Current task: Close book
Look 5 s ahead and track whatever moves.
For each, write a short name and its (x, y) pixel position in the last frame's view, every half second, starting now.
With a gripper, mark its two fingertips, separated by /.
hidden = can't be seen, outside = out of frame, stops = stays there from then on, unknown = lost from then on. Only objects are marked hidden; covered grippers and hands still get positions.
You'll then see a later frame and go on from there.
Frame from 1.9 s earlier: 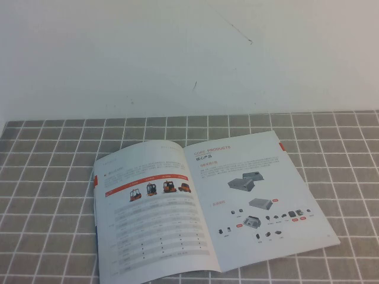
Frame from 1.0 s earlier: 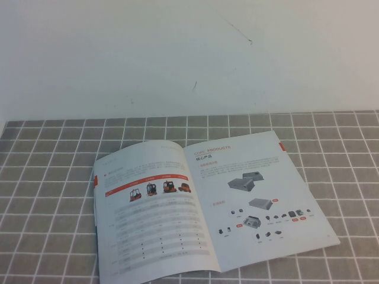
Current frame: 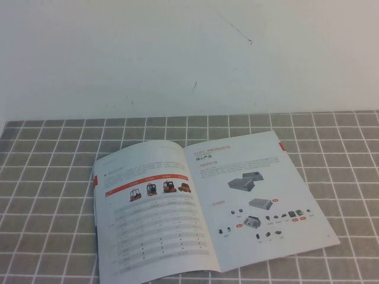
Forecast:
left gripper: outside outside outside (81, 243)/(79, 231) (91, 242)/(91, 232) (97, 236)/(97, 227) (103, 228)/(103, 219) (108, 219)/(108, 211) (150, 192)/(152, 177) (123, 213)/(126, 203) (114, 227)/(117, 218)
right gripper: outside outside outside (358, 179)/(361, 191) (306, 191)/(311, 201) (292, 200)/(297, 209) (291, 208)/(296, 215) (291, 212)/(296, 219) (291, 212)/(296, 219) (288, 214)/(294, 221) (286, 217)/(293, 224)

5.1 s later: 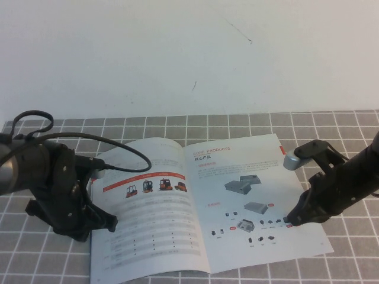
white product brochure: (201, 207) (217, 201) (231, 201) (246, 200) (257, 200) stops
left gripper: (114, 230)/(117, 221) (146, 216)/(147, 208) (118, 199)/(120, 189) (89, 182)/(92, 171) (50, 178)/(52, 165) outside outside outside outside outside outside

